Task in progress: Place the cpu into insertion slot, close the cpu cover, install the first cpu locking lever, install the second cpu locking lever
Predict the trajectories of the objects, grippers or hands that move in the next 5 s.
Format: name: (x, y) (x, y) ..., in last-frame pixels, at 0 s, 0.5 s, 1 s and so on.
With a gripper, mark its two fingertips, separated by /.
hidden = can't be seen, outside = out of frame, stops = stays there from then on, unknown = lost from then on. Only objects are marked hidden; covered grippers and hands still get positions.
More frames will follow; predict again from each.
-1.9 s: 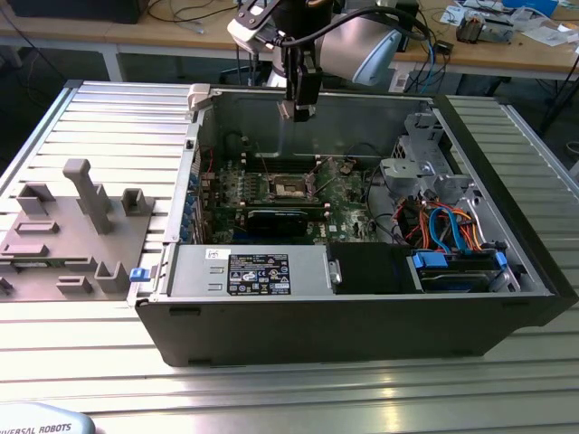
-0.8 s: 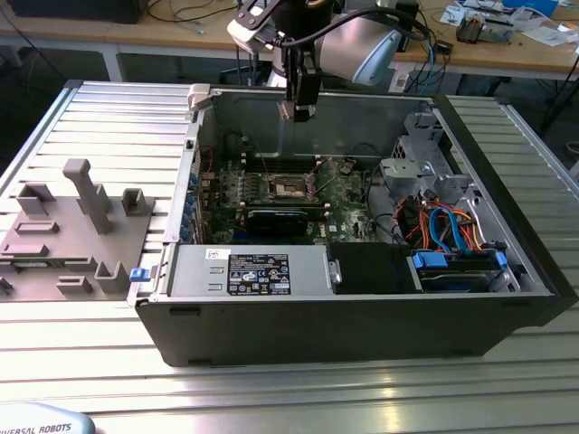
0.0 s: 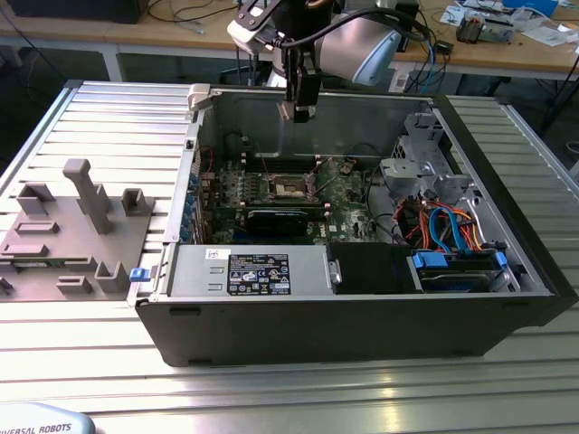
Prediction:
silver CPU chip: (297, 110) (297, 111) (297, 111) (297, 112) (297, 113) (297, 115) (298, 117) (298, 119) stops
gripper: (299, 120)/(293, 103) (299, 120)/(293, 103) (299, 120)/(293, 104) (299, 121)/(293, 104) (300, 126)/(293, 110) (300, 126)/(293, 110) (300, 126)/(293, 110) (300, 126)/(294, 110) (300, 128)/(294, 113) stops

